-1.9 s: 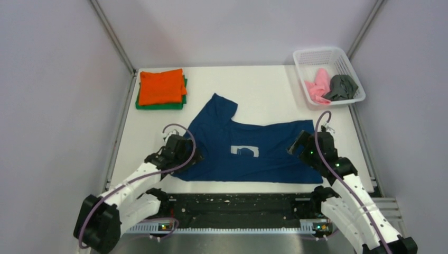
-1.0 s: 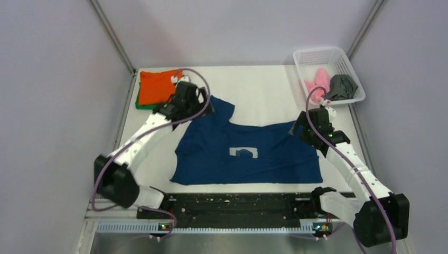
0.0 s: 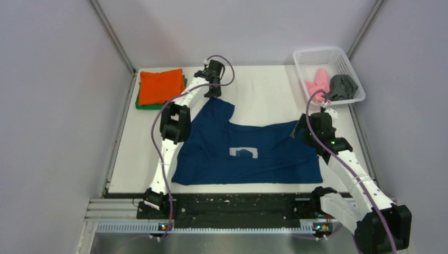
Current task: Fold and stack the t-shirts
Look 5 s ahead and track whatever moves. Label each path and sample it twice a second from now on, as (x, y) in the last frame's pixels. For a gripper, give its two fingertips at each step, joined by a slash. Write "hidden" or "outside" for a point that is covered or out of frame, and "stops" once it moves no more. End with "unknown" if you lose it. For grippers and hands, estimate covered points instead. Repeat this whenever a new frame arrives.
navy blue t-shirt: (242, 150) (242, 150) (243, 151) (244, 152) (245, 153) (246, 157) (246, 159) (247, 160) (248, 158) (249, 154) (250, 138)
robot's left gripper: (210, 98)/(216, 97) (210, 102)/(210, 102) (210, 105)/(210, 105) (211, 113)/(211, 113) (214, 119)/(214, 119) (207, 134)/(207, 134) (200, 142)/(200, 142) (193, 164)/(194, 163) (188, 168)/(206, 162) (210, 145)/(225, 136) (249, 91)/(258, 81)
robot's right gripper: (295, 132)/(313, 141) (295, 134)/(312, 142) (295, 117)/(309, 122) (302, 123)/(305, 124) (303, 124)/(303, 124) (310, 132)/(310, 132) (312, 135)/(312, 135) (310, 147)/(316, 150) (298, 140)/(317, 149) (279, 144)/(295, 150) (249, 172)/(264, 174)

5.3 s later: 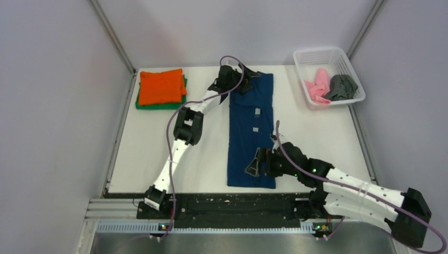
navy blue t-shirt: (251, 129) (251, 129) (251, 129) (251, 129) (251, 130) (251, 131) (251, 123) (251, 117) stops
robot's left gripper: (252, 87)/(259, 76) (242, 85)/(253, 74) (220, 164)/(236, 160) (229, 184)/(232, 183) (236, 186)/(236, 186) (231, 193)/(231, 193) (236, 146)/(236, 146) (235, 121)/(235, 121) (229, 121)/(229, 121) (223, 109)/(239, 103) (220, 144)/(236, 139)
robot's right gripper: (247, 170)/(262, 170) (262, 166)/(278, 171) (266, 177)/(282, 182) (269, 180)/(279, 183) (270, 187)/(270, 187) (269, 195)/(269, 195) (267, 157)/(267, 157) (272, 126)/(272, 126) (274, 124)/(274, 124) (269, 105)/(279, 113) (273, 133)/(286, 141)

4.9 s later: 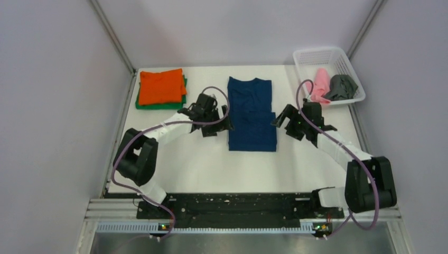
navy blue t-shirt: (251, 115) (251, 115) (251, 115) (251, 116) (251, 129) (249, 153) (246, 150) (243, 139) (243, 135) (244, 133) (245, 131)
robot's left gripper: (217, 134)/(234, 129) (229, 146)/(236, 144) (232, 148)/(238, 145) (233, 149)/(234, 149) (231, 164)/(231, 164) (229, 193)/(229, 193) (228, 170)/(228, 170) (218, 132)/(218, 132) (221, 121)/(221, 121) (225, 113)/(225, 113) (226, 114)/(233, 111)
robot's right gripper: (273, 123)/(286, 132) (275, 146)/(281, 150) (272, 144)/(276, 147) (272, 146)/(275, 148) (272, 163)/(272, 163) (278, 190)/(278, 190) (270, 166)/(270, 166) (266, 134)/(266, 134) (269, 125)/(269, 125) (269, 122)/(269, 122) (268, 115)/(271, 118)

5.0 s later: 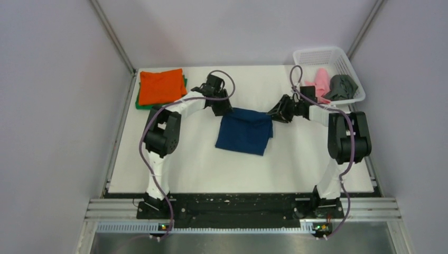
navy blue t-shirt: (245, 131) (245, 131) (247, 131) (238, 126) (203, 106) (181, 87) (175, 79) (168, 77) (161, 83) stops
robot's left gripper: (226, 114)/(233, 111) (217, 117)/(233, 111) (225, 125)/(236, 123) (228, 120)/(228, 120) (186, 93)/(186, 93) (176, 68)/(176, 68) (167, 59)/(168, 59) (148, 73)/(149, 73) (130, 82)/(147, 76) (153, 93)/(168, 83) (177, 125)/(195, 120)
robot's right gripper: (267, 114)/(271, 118) (265, 108)/(277, 116) (271, 125)/(285, 130) (281, 131)/(297, 137) (286, 130)/(303, 136) (288, 130)/(305, 137) (290, 129)/(307, 137) (291, 130)/(308, 138) (291, 130)/(308, 139) (294, 127)/(312, 135) (302, 132)/(319, 141)

